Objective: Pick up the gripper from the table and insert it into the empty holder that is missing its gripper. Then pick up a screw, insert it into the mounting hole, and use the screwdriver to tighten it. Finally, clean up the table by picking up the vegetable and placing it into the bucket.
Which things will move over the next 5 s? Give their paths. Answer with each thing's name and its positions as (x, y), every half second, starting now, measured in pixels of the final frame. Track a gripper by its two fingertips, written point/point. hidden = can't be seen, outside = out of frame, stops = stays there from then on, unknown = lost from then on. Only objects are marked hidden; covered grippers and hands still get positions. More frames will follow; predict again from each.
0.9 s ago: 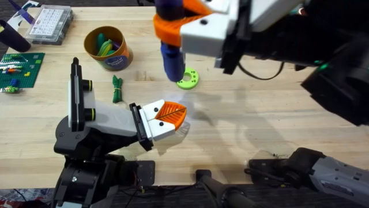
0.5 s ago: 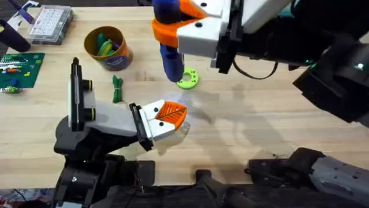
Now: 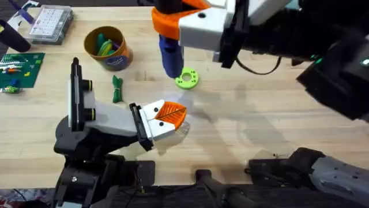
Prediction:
blue electric screwdriver: (170, 22) (148, 17) (133, 21) (129, 38) (127, 49) (126, 52) (126, 55) (127, 57) (128, 60) (116, 26) (135, 15)
robot's right gripper: (155, 9)/(156, 7) outside (110, 3)/(110, 1) (109, 29)/(109, 27) (106, 46)/(106, 44) (106, 49)/(106, 46) (106, 54)/(106, 52) (108, 57)/(108, 55) (110, 58)/(109, 56) outside outside

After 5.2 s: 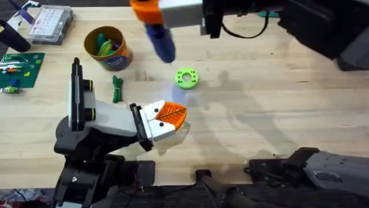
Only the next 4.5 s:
blue electric screwdriver: (151, 17) hidden hidden hidden hidden hidden hidden hidden hidden (253, 57)
robot's right gripper: outside (177, 7)/(177, 5) (207, 21)/(207, 19) (207, 35)/(207, 34) stops

